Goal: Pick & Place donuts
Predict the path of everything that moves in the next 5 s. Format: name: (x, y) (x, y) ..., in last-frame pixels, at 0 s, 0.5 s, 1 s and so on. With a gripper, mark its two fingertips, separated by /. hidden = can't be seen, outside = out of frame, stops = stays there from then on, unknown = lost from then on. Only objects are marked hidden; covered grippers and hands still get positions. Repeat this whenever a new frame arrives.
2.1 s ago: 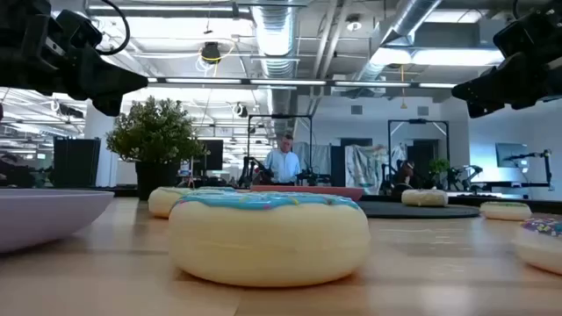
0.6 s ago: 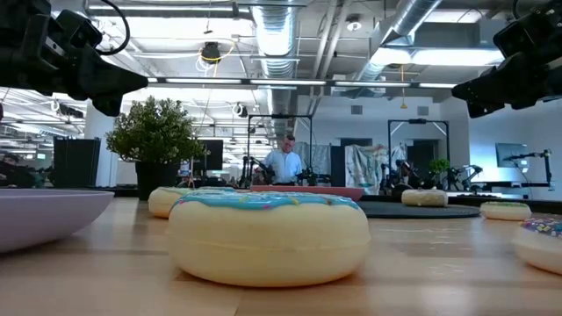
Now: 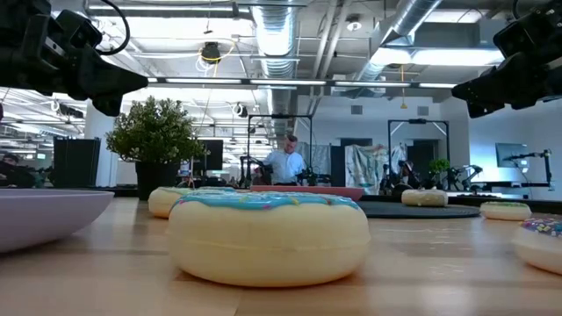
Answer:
robot's left gripper: (145, 81)/(145, 81) (147, 81)/(147, 81) (165, 36)/(161, 20) (252, 20)/outside (241, 126)/(260, 122) (224, 172)/(241, 171) (221, 187)/(238, 190) (215, 196)/(232, 199) (211, 196)/(229, 201) stops

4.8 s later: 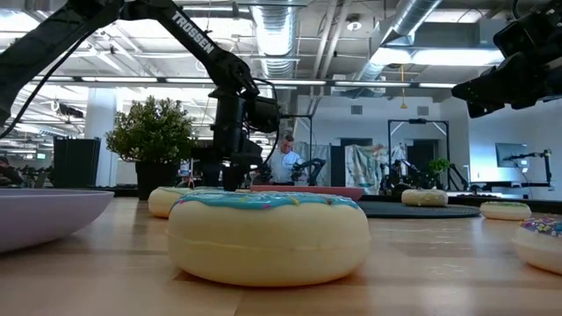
blue-iced donut: (212, 194) (209, 194) (209, 191) (220, 178) (284, 154) (318, 167) (333, 179) (330, 183) (330, 183) (338, 187) (338, 187)
robot's left gripper: (212, 196)/(226, 200) (214, 196)/(224, 199) (215, 197)/(222, 199) (225, 180)/(233, 182) (289, 153)/(297, 153) (331, 161)/(342, 159) (338, 177)/(349, 175) (334, 181)/(346, 180) (335, 181)/(346, 180) (332, 180)/(349, 180) (326, 164)/(342, 164)

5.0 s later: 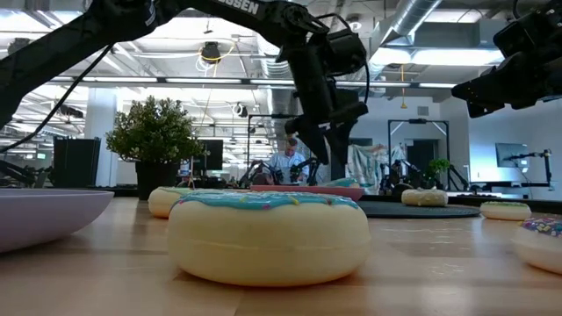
robot's left gripper: (326, 164)/(342, 164) (332, 142)/(338, 139) (332, 69)/(332, 69) (341, 28)/(341, 28) (398, 1)/(398, 1) (254, 31)/(254, 31) outside outside outside (287, 138)/(288, 102) (266, 216)/(245, 221)

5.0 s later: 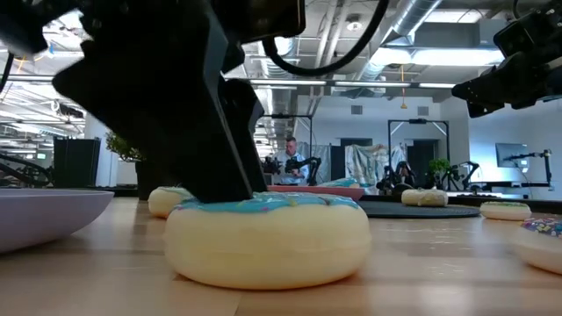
blue-iced donut with sprinkles: (267, 241) (272, 240) (271, 240) (237, 250) (223, 259) (230, 263) (230, 264) (231, 265) (234, 266) (240, 266) (245, 267)
robot's left gripper: (266, 216)/(245, 221) (281, 208)/(271, 214) (278, 212)/(272, 215) (262, 206)/(248, 199) (336, 41)/(330, 3) (338, 75)/(337, 38) (278, 163)/(264, 150) (257, 228)/(236, 236) (260, 211)/(249, 204) (254, 197)/(232, 189) (284, 197)/(276, 194)

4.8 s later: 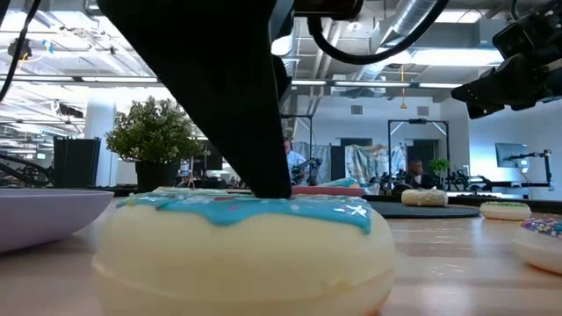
blue-iced donut with sprinkles: (244, 266) (246, 268) (251, 266) (272, 204) (310, 110) (342, 87) (324, 120) (284, 175) (291, 179) (292, 185) (292, 188)
robot's left gripper: (283, 196)/(276, 196) (279, 200)/(268, 193) (292, 251)/(289, 272) (273, 243)/(271, 252) (362, 98)/(371, 74) (390, 67)/(394, 54) (305, 138)/(307, 132) (286, 183)/(290, 180) (288, 183)/(291, 183) (286, 183)/(292, 183) (276, 169)/(283, 167)

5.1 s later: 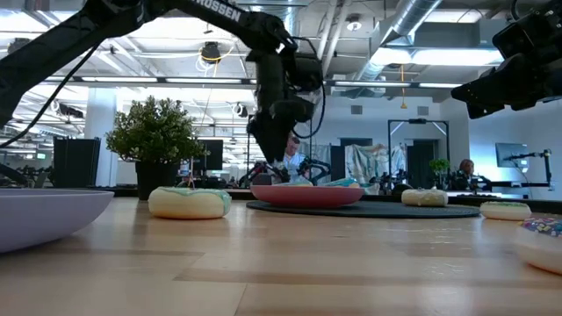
green-iced donut: (505, 211) (505, 211) (505, 211) (505, 211) (505, 211) (505, 211) (504, 211) (500, 210) (497, 210) (352, 163) (208, 116)
robot's left gripper: (271, 163)/(278, 160) (282, 74)/(283, 74) (297, 35)/(297, 35) (287, 75)/(287, 75) (199, 25)/(199, 25) outside (169, 3)/(169, 3) (173, 11)/(173, 11) (172, 12)/(172, 12) (171, 14)/(171, 14) outside
robot's right gripper: (455, 96)/(455, 96) (455, 96)/(455, 96) (453, 90)/(453, 90) (421, 33)/(421, 33) (452, 103)/(452, 103) (484, 134)/(504, 131) (501, 187)/(530, 187) (497, 213)/(521, 209) (492, 212)/(510, 210) (451, 159)/(467, 170) outside/(272, 14)

